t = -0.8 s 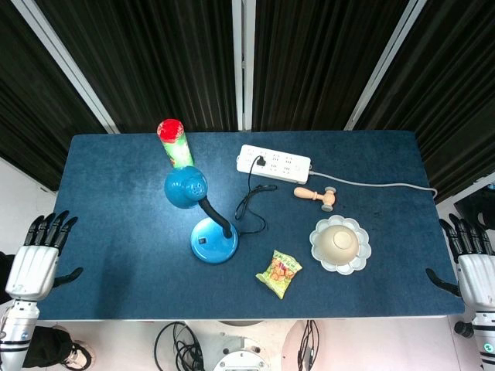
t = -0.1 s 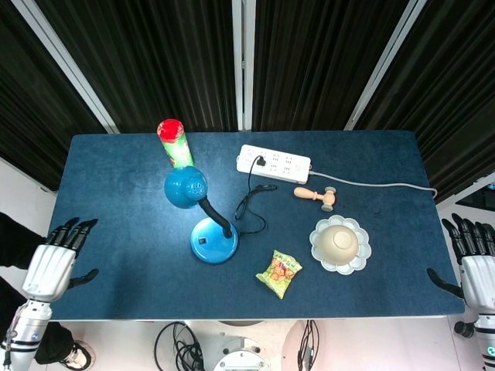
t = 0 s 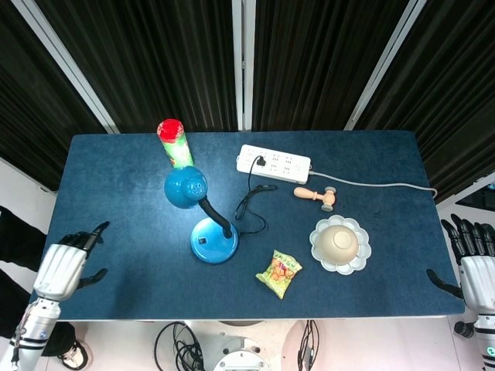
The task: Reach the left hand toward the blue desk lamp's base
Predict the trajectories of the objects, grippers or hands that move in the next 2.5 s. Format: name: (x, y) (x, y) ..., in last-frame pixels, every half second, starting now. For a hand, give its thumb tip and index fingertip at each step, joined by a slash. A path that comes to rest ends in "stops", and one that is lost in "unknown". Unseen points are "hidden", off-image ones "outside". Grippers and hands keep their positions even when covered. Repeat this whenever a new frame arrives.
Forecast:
left robot hand: (107, 270)/(108, 223) (164, 268)/(177, 240) (179, 267)/(194, 241) (185, 267)/(204, 241) stops
right robot hand: (427, 270)/(442, 220) (431, 271)/(446, 221) (435, 270)/(453, 220) stops

